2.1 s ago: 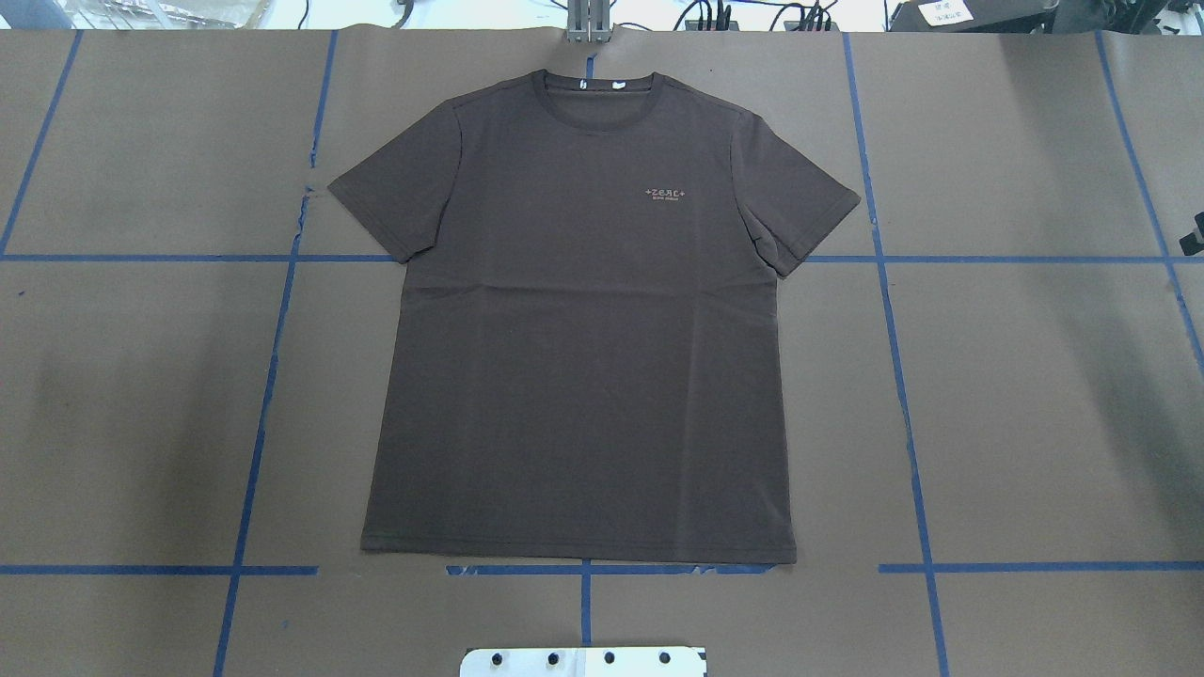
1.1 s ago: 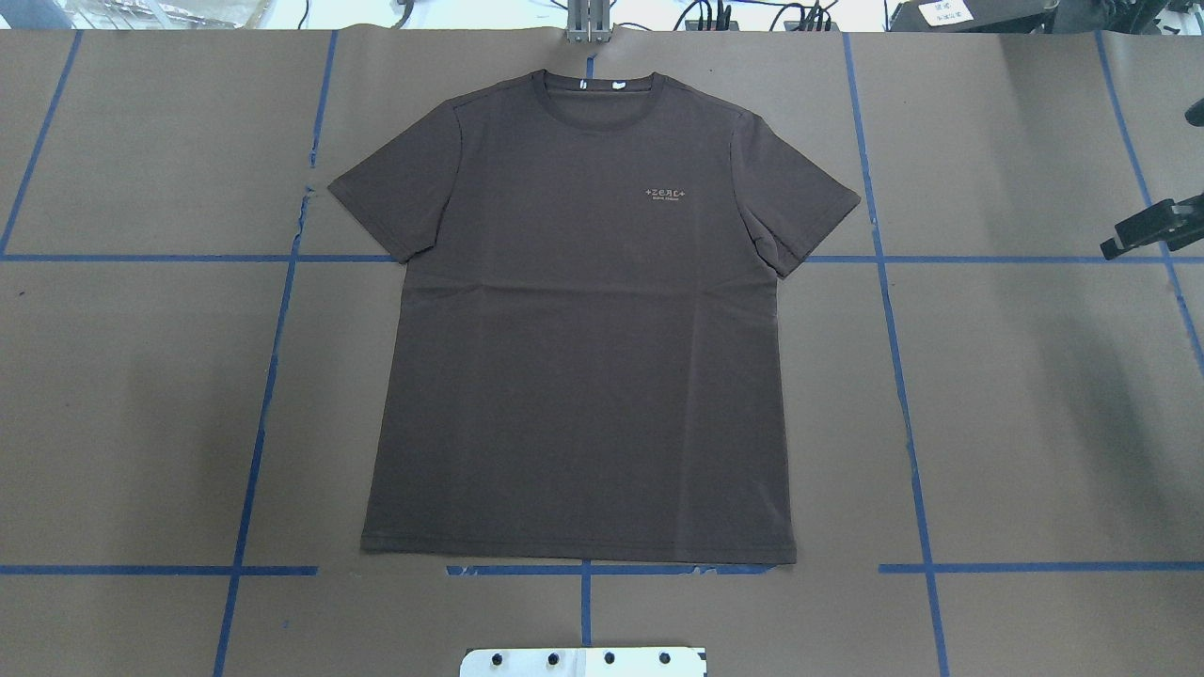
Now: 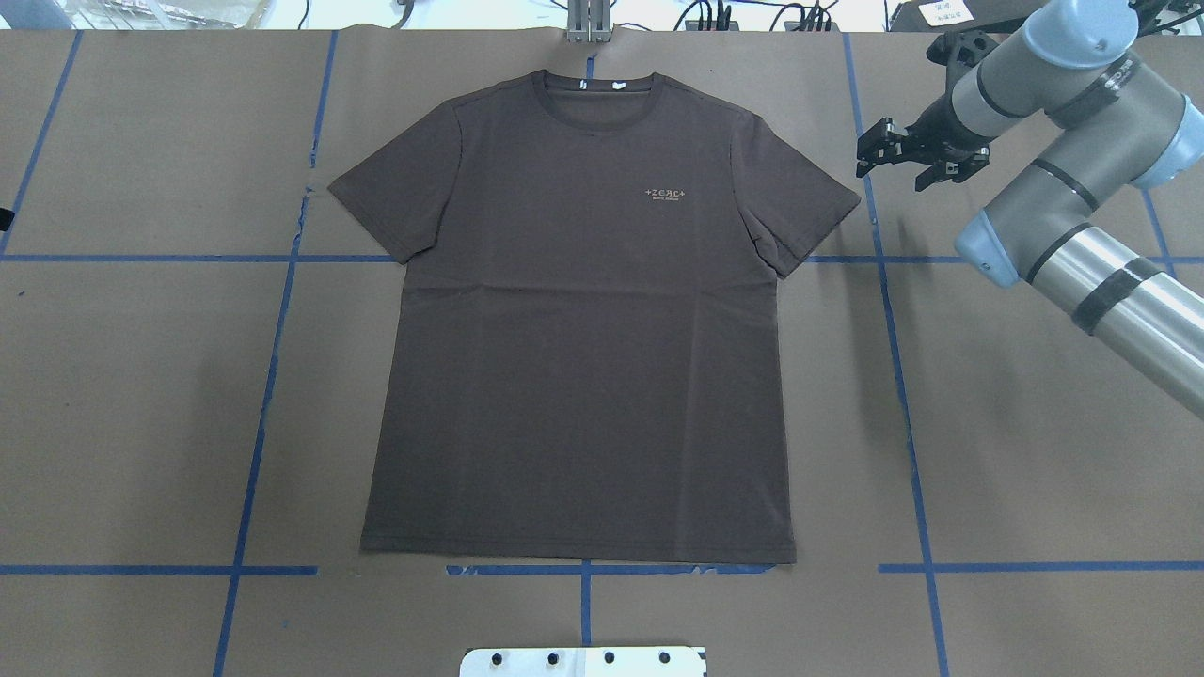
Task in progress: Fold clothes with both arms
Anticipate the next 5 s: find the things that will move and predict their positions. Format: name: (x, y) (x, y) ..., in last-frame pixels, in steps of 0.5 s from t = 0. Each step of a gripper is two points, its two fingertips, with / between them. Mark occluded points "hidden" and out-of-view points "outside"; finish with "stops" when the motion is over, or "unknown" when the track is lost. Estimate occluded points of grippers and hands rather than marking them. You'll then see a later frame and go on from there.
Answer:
robot's left gripper: outside/(8, 222) outside/(7, 223) outside/(6, 223) outside/(5, 222) outside/(0, 219) outside outside/(1, 219) outside outside/(10, 201) (17, 170)/(72, 179) (97, 148)/(159, 151)
robot's right gripper: (859, 174)/(914, 187) (842, 194)/(890, 205) (835, 196)/(875, 206) (837, 195)/(870, 202) (841, 197)/(864, 203) (846, 198)/(847, 199) (772, 170)/(773, 171) (698, 170)/(699, 170) (662, 169)/(692, 183) (659, 156)/(717, 185) (742, 120)/(800, 150)

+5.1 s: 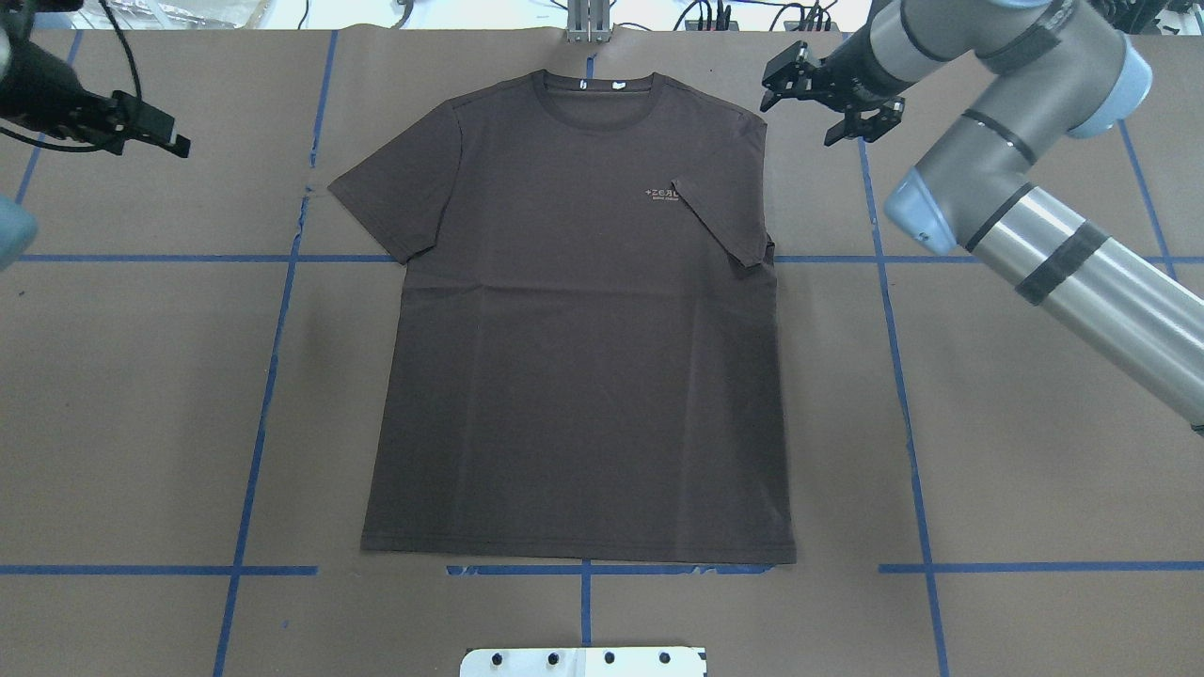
robot's left gripper: (126, 147)/(188, 151) (233, 165)/(295, 165) (311, 197)/(360, 194) (324, 192)/(364, 191) (315, 186)/(352, 186) (318, 182)/(353, 183) (320, 183)/(352, 183) (322, 183)/(351, 183) (323, 183)/(350, 184) (323, 184)/(349, 185) (336, 184)/(341, 184)
robot's right gripper: (766, 109)/(824, 140) (857, 92)/(915, 122) (881, 109)/(940, 136) (882, 113)/(940, 140) (879, 116)/(938, 142) stops

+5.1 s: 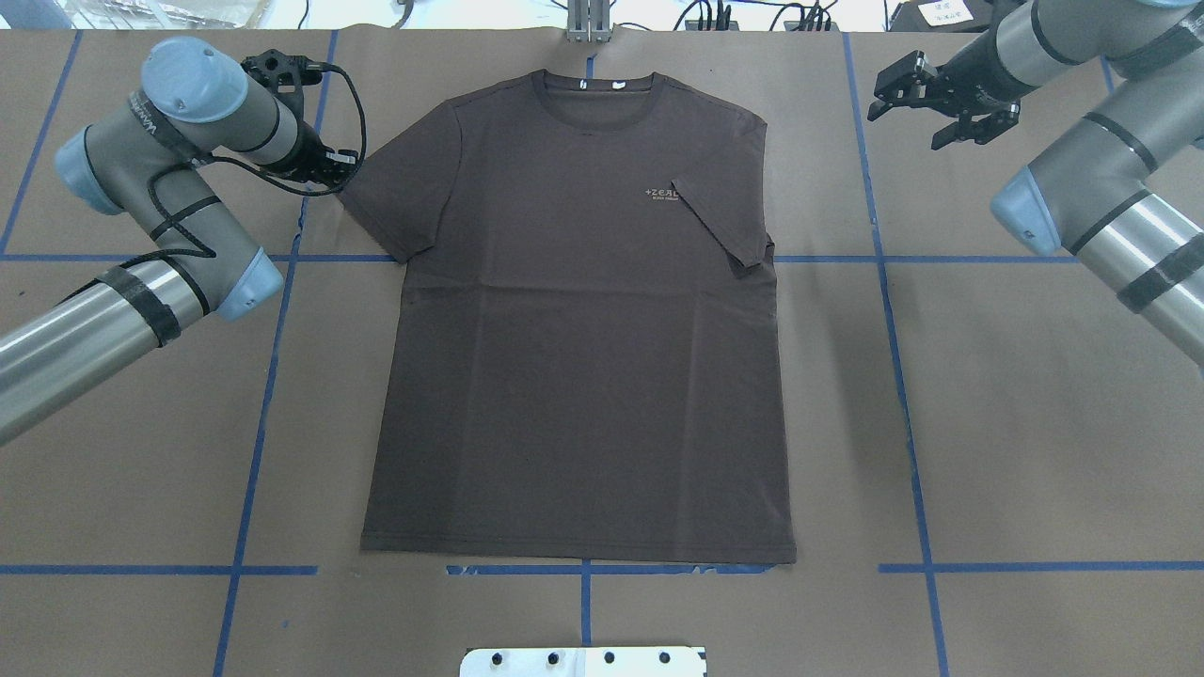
robot's left gripper: (339, 183)/(340, 183) (349, 174)/(350, 174) (335, 172)/(350, 172) (322, 175)/(349, 175) (324, 178)/(350, 178) (325, 181)/(352, 181) (328, 183)/(351, 182) (345, 181)/(348, 181) (369, 175)/(371, 175) (449, 176)/(451, 176) (480, 187)/(481, 186)

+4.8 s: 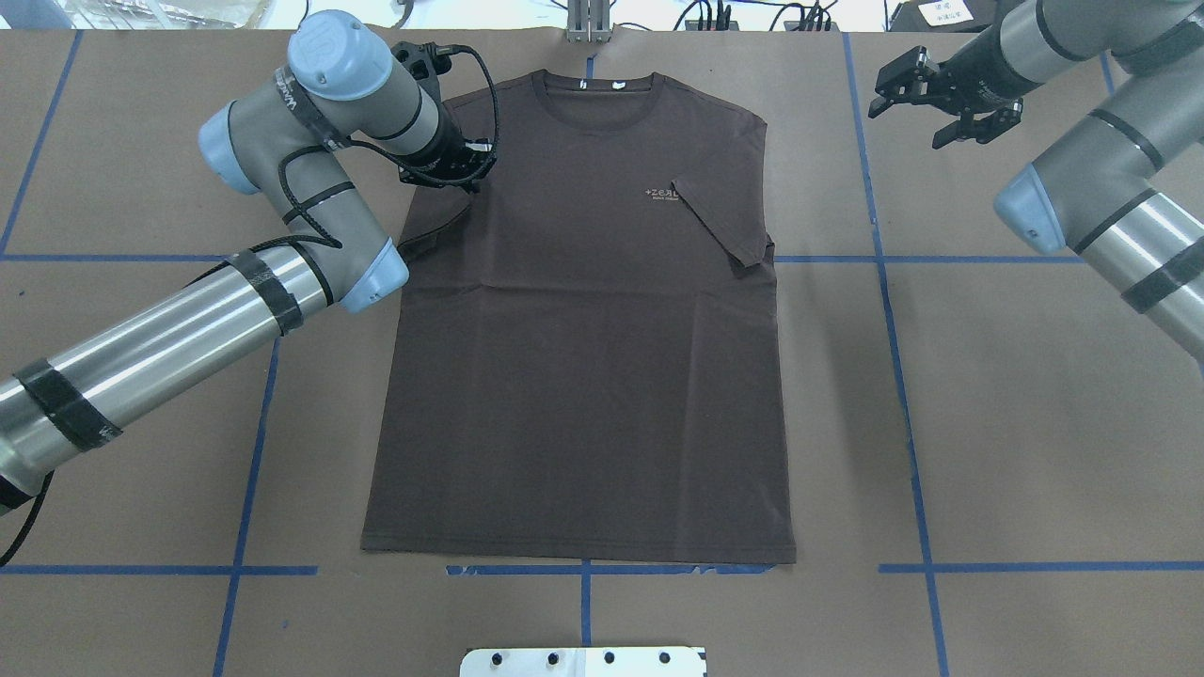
robot's left gripper: (474, 187)/(475, 186) (489, 177)/(490, 177) (485, 166)/(486, 165) (485, 164)/(492, 163) (451, 175)/(501, 164) (399, 223)/(449, 213) (372, 237)/(424, 227) (363, 238)/(420, 227) (356, 243)/(413, 232) stops
robot's right gripper: (872, 115)/(931, 142) (873, 116)/(932, 144) (873, 118)/(932, 145) (872, 116)/(931, 144) (877, 162)/(936, 195) (852, 300)/(917, 335) (784, 447)/(847, 488) (772, 535)/(822, 579) (775, 550)/(814, 587) (776, 541)/(815, 578) (760, 537)/(796, 572)

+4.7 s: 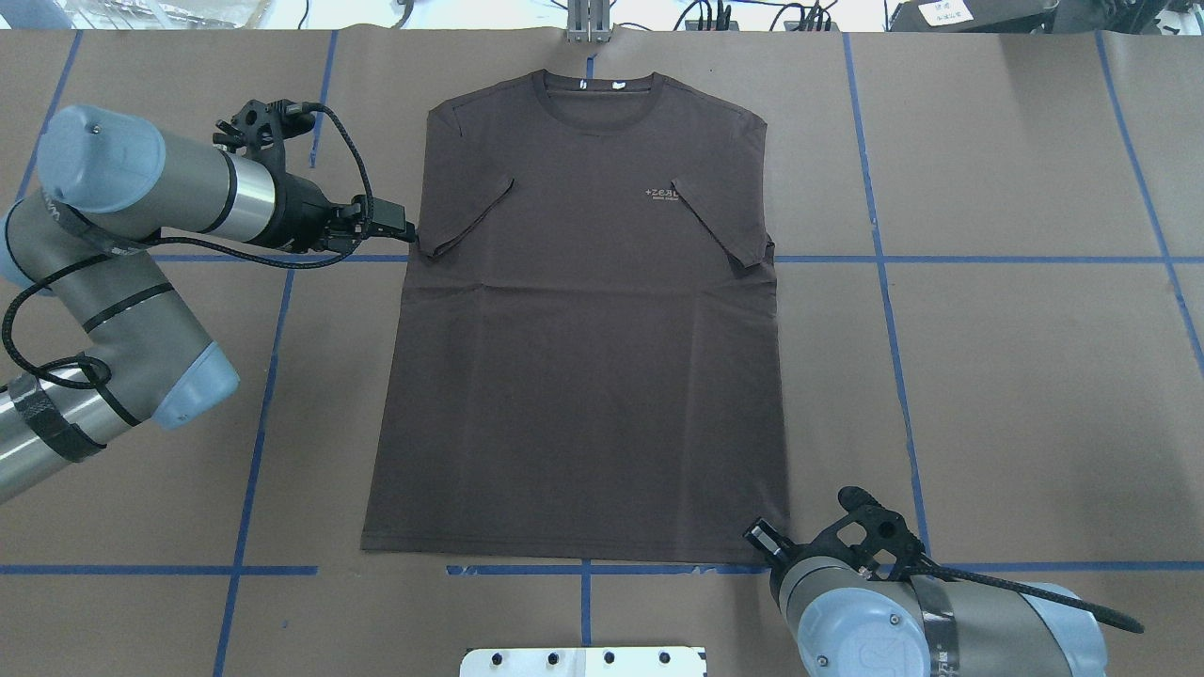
robot's left gripper: (355, 245)/(412, 234) (355, 245)/(412, 234) (358, 244)/(415, 230) (344, 302)/(401, 282) (331, 438)/(393, 411) (340, 505)/(404, 478) (352, 531)/(407, 510) (353, 538)/(402, 520) (357, 545)/(400, 529) stops
robot's right gripper: (769, 539)/(808, 576) (762, 536)/(794, 567) (787, 550)/(789, 551) (780, 550)/(782, 552) (775, 547)/(777, 549) stops

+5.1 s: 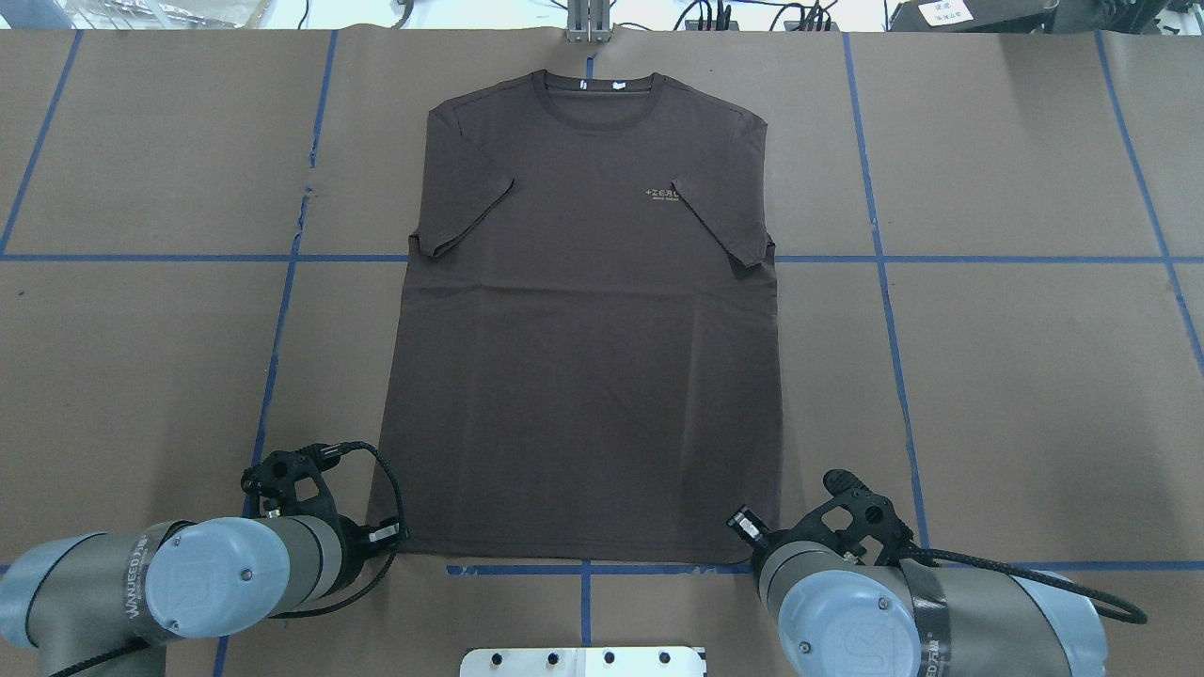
dark brown t-shirt: (587, 327) (588, 335) (589, 346) (587, 375) (585, 338) (582, 285) (569, 255) (570, 251) (570, 247) stops
robot's left gripper: (361, 547)/(392, 535) (382, 542)/(383, 541) (393, 576)/(394, 575) (405, 632)/(407, 631) (394, 473)/(395, 473) (401, 286)/(402, 285) (379, 208)/(380, 207) (395, 195)/(396, 195) (389, 183)/(390, 183) stops
robot's right gripper: (768, 545)/(769, 546) (767, 544)/(769, 545) (792, 552)/(793, 554) (805, 562)/(806, 563) (800, 452)/(801, 453) (788, 305)/(789, 306) (760, 222)/(762, 223) (746, 195)/(747, 196) (746, 166)/(747, 166) (739, 158)/(740, 159) (736, 159)/(739, 161)

